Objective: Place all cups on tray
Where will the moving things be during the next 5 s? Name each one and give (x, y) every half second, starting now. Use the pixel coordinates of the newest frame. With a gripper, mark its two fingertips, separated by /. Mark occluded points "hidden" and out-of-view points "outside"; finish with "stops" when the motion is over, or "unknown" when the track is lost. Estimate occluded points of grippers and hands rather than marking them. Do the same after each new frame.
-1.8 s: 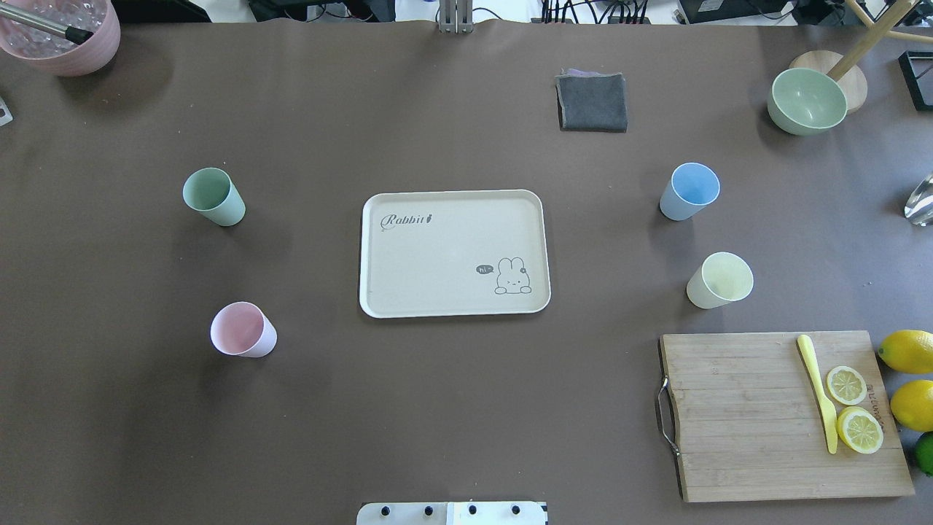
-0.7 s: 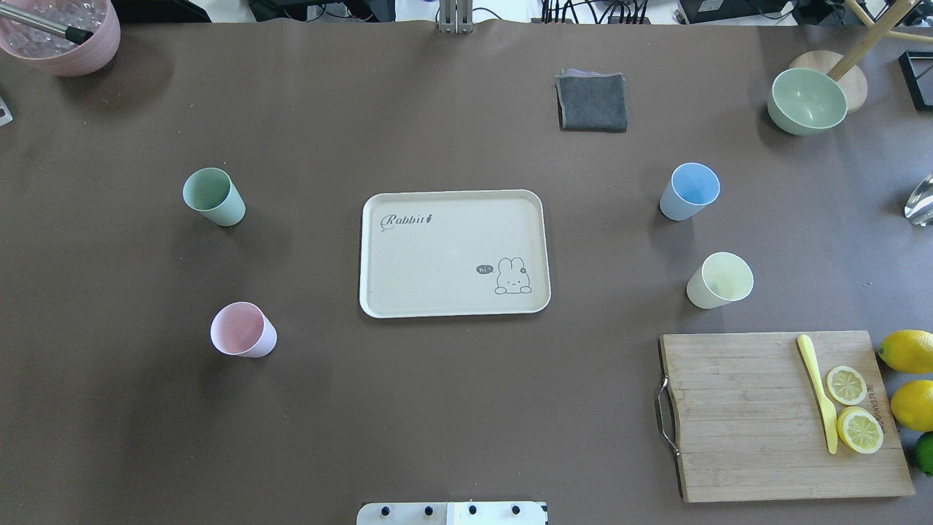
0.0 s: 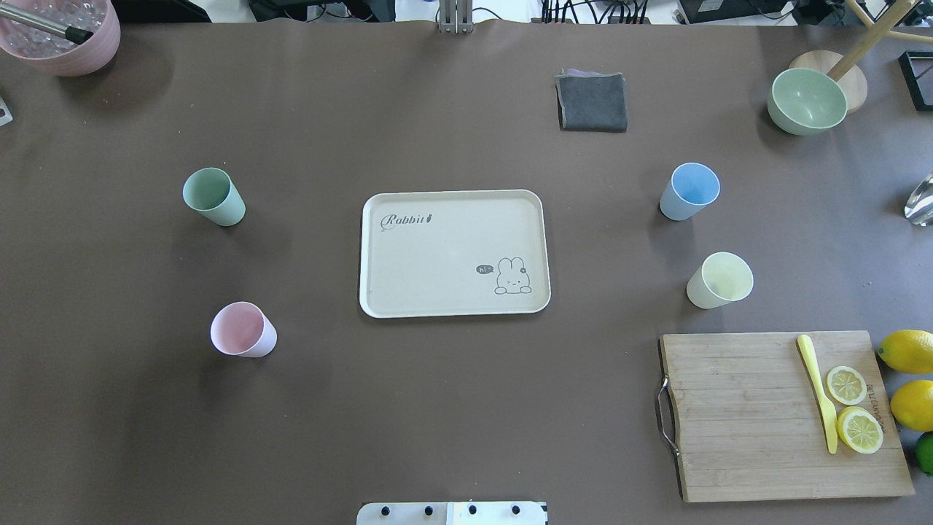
pale yellow cup: (720, 280) (720, 280) (720, 280) (720, 280) (720, 280) (720, 280) (720, 280) (717, 279) (693, 263) (637, 237) (562, 225)
robot's left gripper: outside outside outside outside outside outside outside outside outside outside (18, 201)/(73, 189)
robot's right gripper: outside outside outside (823, 159)/(884, 167) (746, 214)/(802, 219) (730, 255)/(784, 257) (719, 277)/(767, 278) (725, 283)/(741, 283) (717, 272)/(719, 272) (657, 243)/(659, 243) (578, 230)/(580, 230)

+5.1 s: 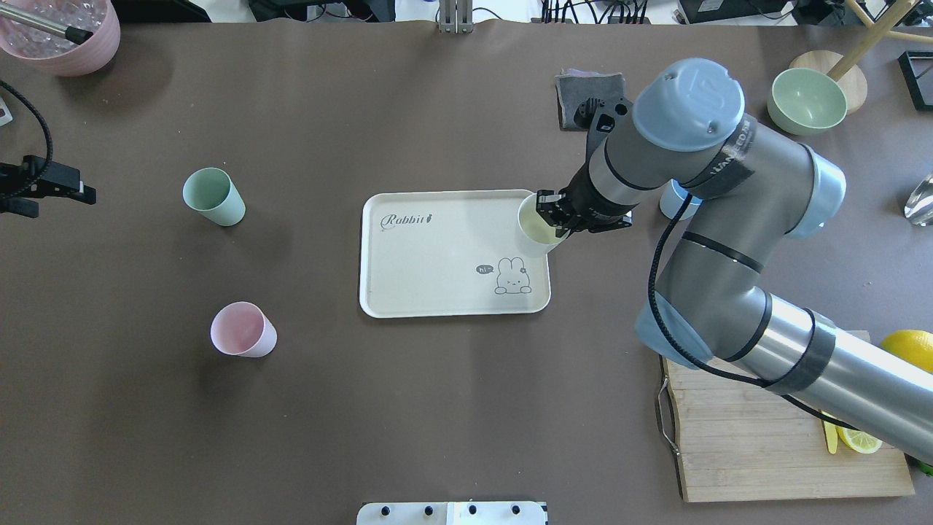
pale yellow cup: (541, 223) (523, 249) (508, 273) stops
pink cup: (243, 330) (243, 330) (243, 330) (243, 330) (243, 330) (243, 330) (245, 328) (254, 318) (278, 296) (344, 262) (387, 261)
robot's left gripper: (36, 209)/(90, 197) (66, 233)/(119, 222) (81, 251)/(135, 242) (110, 275)/(164, 267) (141, 316)/(196, 308) (176, 337)/(229, 331) (209, 332)/(245, 328) (230, 327)/(232, 326) (286, 287)/(288, 286) (348, 262)/(350, 261) (368, 268)/(370, 267)
robot's right gripper: (562, 231)/(564, 232) (534, 260)/(535, 260) (525, 278)/(527, 278) (524, 268)/(537, 269) (507, 237)/(559, 246) (523, 202)/(580, 216) (544, 181)/(602, 196) (610, 153)/(669, 163) (682, 148)/(741, 152) (696, 144)/(752, 146) (697, 146)/(750, 148)

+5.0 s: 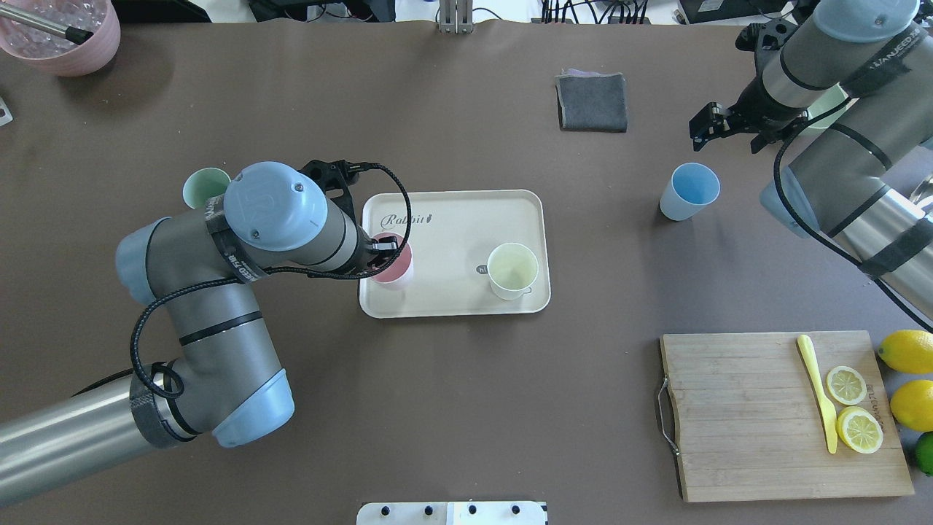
blue cup: (690, 191) (690, 191) (690, 191) (690, 191) (690, 191) (672, 182) (643, 169) (564, 168) (511, 181) (501, 200) (500, 204)
robot's left gripper: (368, 268)/(370, 267) (372, 275)/(373, 275) (361, 276)/(395, 269) (352, 274)/(407, 263) (350, 268)/(406, 255) (322, 224)/(382, 210) (223, 147)/(286, 140) (115, 97)/(178, 102) (81, 94)/(141, 103) (84, 97)/(143, 105) (137, 138)/(191, 142)
robot's right gripper: (697, 146)/(750, 148) (697, 151)/(749, 153) (697, 165)/(750, 167) (692, 181)/(744, 182) (691, 197)/(727, 197) (690, 193)/(692, 192) (645, 164)/(647, 164) (563, 158)/(565, 158) (525, 193)/(527, 193) (517, 208)/(519, 208) (510, 188)/(544, 193)

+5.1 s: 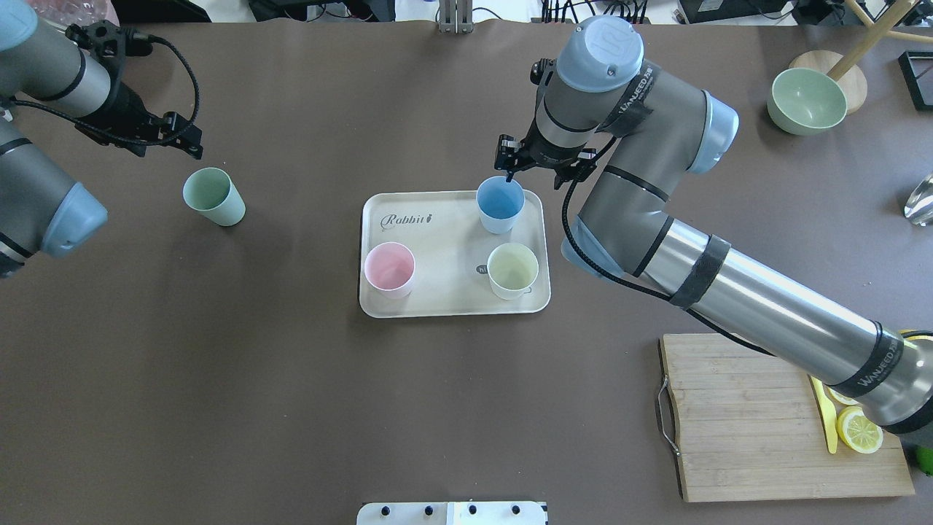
green cup: (214, 197) (215, 193) (216, 189) (218, 184) (274, 164) (358, 188) (393, 203) stops
robot's left gripper: (146, 152)/(199, 155) (158, 179)/(208, 182) (178, 190)/(206, 192) (199, 177)/(200, 177) (247, 130)/(248, 130) (345, 176)/(346, 175) (379, 212)/(381, 212) (375, 209)/(378, 209) (336, 189)/(383, 182) (174, 144)/(235, 142) outside/(21, 101)
robot's right gripper: (512, 177)/(553, 183) (524, 138)/(577, 150) (536, 121)/(589, 135) (553, 106)/(607, 120) (611, 98)/(664, 110) (696, 100)/(749, 106) (739, 102)/(792, 105) (741, 103)/(794, 106) (748, 104)/(802, 107) (804, 129)/(857, 130) (925, 162)/outside

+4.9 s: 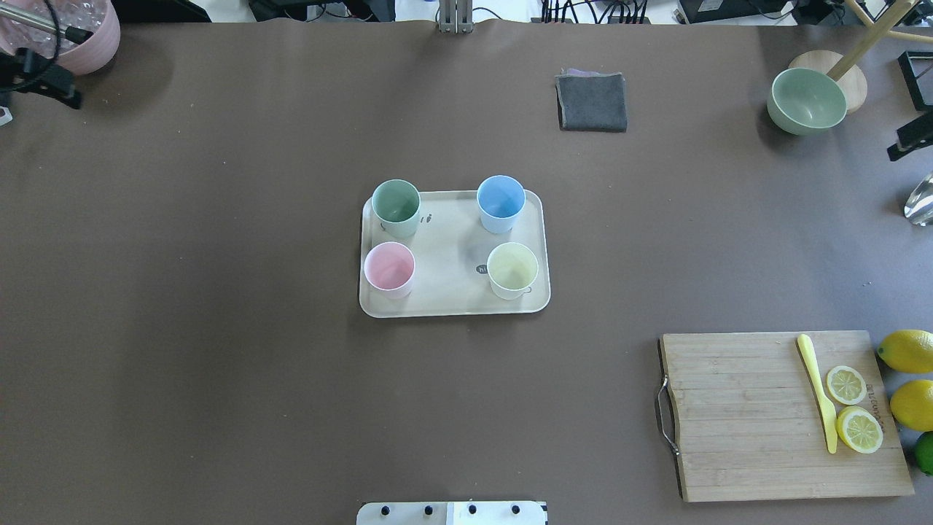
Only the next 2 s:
robot's left gripper: (10, 100)/(76, 102) outside outside outside outside
robot's right gripper: (891, 155)/outside outside outside outside outside

